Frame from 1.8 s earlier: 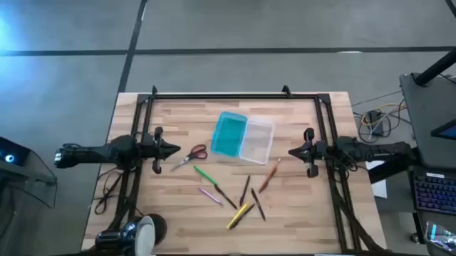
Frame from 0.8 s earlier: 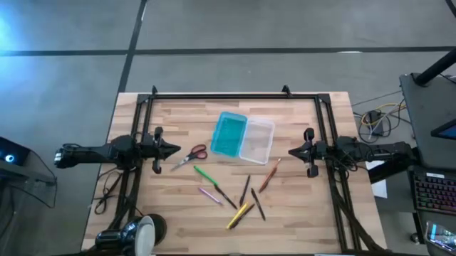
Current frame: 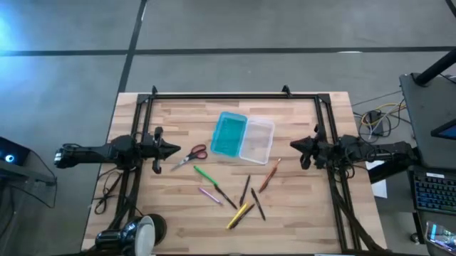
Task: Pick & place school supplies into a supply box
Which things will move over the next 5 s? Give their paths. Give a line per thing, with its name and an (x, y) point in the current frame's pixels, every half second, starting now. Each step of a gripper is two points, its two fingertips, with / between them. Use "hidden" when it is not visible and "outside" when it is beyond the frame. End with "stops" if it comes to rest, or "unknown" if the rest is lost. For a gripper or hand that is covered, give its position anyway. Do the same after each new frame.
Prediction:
red-handled scissors: (192, 156) (192, 156) (192, 156) (192, 156) (192, 156) (192, 156) (192, 156) (192, 156) (192, 156) (191, 156) (218, 139)
robot's left gripper: (181, 149)/(181, 149) (181, 149)/(181, 149) (180, 144)/(180, 144) (159, 111)/(159, 111) (162, 106)/(162, 106) (182, 136)/(186, 138) (202, 148)/(205, 151) (207, 147)/(209, 151) (202, 148)/(204, 152) (199, 153)/(200, 155) (205, 137)/(207, 139)
robot's right gripper: (290, 144)/(290, 144) (292, 140)/(292, 140) (295, 125)/(295, 125) (302, 116)/(302, 116) (294, 123)/(294, 123) (286, 137)/(290, 136) (291, 138)/(296, 136) (291, 138)/(296, 136) (291, 138)/(296, 136) (291, 137)/(296, 136) (293, 133)/(298, 132)

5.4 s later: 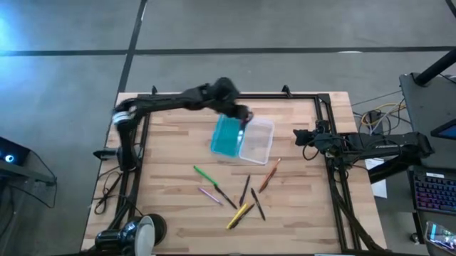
red-handled scissors: (244, 122) (258, 139) (257, 137) (256, 136) (256, 136) (256, 136) (256, 136) (255, 137) (252, 137) (245, 134) (244, 133)
clear supply box with teal lid: (243, 137) (243, 137) (242, 136) (242, 134) (242, 134) (242, 134) (242, 134) (242, 134) (239, 134) (234, 134) (232, 133)
green pen: (205, 175) (205, 175) (205, 175) (205, 175) (205, 175) (205, 173) (221, 163) (247, 149) (260, 142) (255, 146) (254, 146)
robot's left gripper: (247, 115)/(248, 116) (264, 127)/(266, 128) (252, 126)/(254, 130) (215, 149)/(213, 154) (209, 171)/(205, 176) (205, 172)/(204, 174) (220, 156)/(220, 157) (257, 140)/(258, 141) (257, 143)/(258, 143) (244, 139)/(247, 141) (241, 142)/(243, 145)
robot's right gripper: (294, 130)/(299, 131) (294, 131)/(299, 131) (294, 133)/(299, 133) (292, 137)/(297, 136) (290, 142)/(296, 139) stops

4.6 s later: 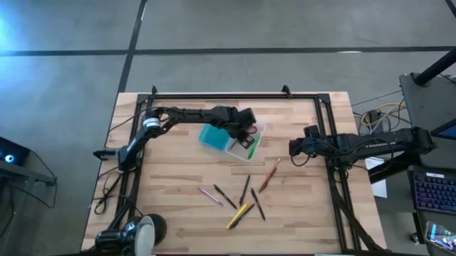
purple pen: (210, 196) (210, 196) (210, 196) (210, 196) (210, 195) (210, 182) (220, 163) (237, 146) (246, 137) stops
robot's left gripper: (241, 136)/(244, 139) (237, 150)/(238, 154) (206, 166)/(204, 171) (206, 186)/(204, 191) (208, 193)/(206, 197) (199, 188)/(199, 189) (232, 138)/(233, 139) (253, 143)/(253, 143) (238, 144)/(241, 146) (227, 138)/(229, 141) (218, 141)/(220, 144)
robot's right gripper: (290, 141)/(297, 139) (290, 143)/(296, 141) (286, 155)/(290, 149) (280, 156)/(284, 149) (280, 156)/(284, 150) (284, 146)/(289, 140) (289, 137)/(295, 132) (290, 137)/(297, 132) (290, 145)/(295, 139) (283, 154)/(282, 146) (283, 162)/(278, 155)

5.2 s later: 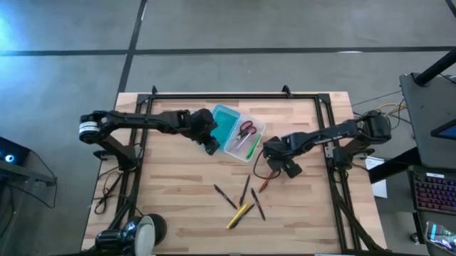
orange pen: (272, 171) (272, 170) (269, 152) (254, 138) (244, 139) stops
brown pen: (268, 181) (268, 181) (268, 181) (268, 181) (268, 181) (268, 181) (268, 181) (268, 181) (267, 176) (261, 163) (252, 153)
robot's right gripper: (280, 165)/(275, 159) (278, 164)/(278, 164) (277, 143)/(277, 143) (257, 129)/(257, 129) (255, 130)/(255, 130) (260, 134)/(258, 128) (279, 168)/(274, 162) (273, 178)/(269, 173) (272, 177)/(271, 177) (264, 151)/(264, 150) (251, 136)/(251, 135)

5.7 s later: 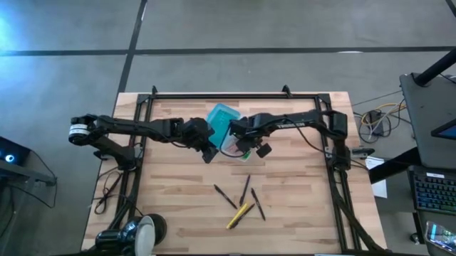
black pen: (225, 196) (225, 196) (225, 196) (225, 196) (225, 196) (225, 196) (225, 196) (225, 197) (230, 185) (238, 148) (238, 130)
robot's left gripper: (217, 147)/(219, 150) (217, 147)/(219, 150) (218, 146)/(220, 149) (218, 146)/(220, 149) (218, 146)/(220, 150) (222, 170)/(220, 175) (226, 193)/(224, 198) (228, 196)/(225, 201) (224, 192)/(224, 193) (246, 139)/(246, 140) (240, 131)/(242, 132)
robot's right gripper: (250, 141)/(250, 141) (249, 135)/(249, 134) (248, 136)/(248, 135) (249, 138)/(246, 132) (256, 148)/(260, 141) (270, 172)/(274, 164) (285, 179)/(291, 172) (286, 179)/(292, 173) (284, 173)/(290, 168) (287, 159)/(295, 157) (287, 162)/(295, 160)

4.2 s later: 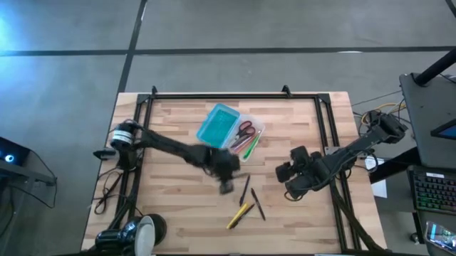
black pen: (234, 177) (240, 129) (237, 132) (234, 135) (234, 135) (234, 135) (234, 135) (234, 135) (234, 135) hidden hidden
black pen: (258, 204) (258, 204) (258, 204) (258, 204) (258, 204) (258, 204) (258, 204) (257, 156) hidden hidden hidden
robot's left gripper: (233, 179)/(233, 180) (241, 129)/(242, 129) (238, 133)/(240, 134) (241, 153)/(243, 156) (230, 163)/(232, 166) (217, 159)/(219, 163) (202, 155)/(203, 159) (192, 163)/(194, 166) (195, 164)/(197, 166) (198, 160)/(200, 162) (198, 159)/(200, 161)
robot's right gripper: (285, 163)/(293, 160) (286, 159)/(294, 157) (285, 165)/(293, 162) (271, 181)/(278, 176) (260, 199)/(266, 194) (252, 200)/(260, 196) (257, 196)/(257, 196) (252, 152)/(252, 152) (248, 140)/(247, 139) (239, 142)/(239, 142) (234, 144)/(232, 139)

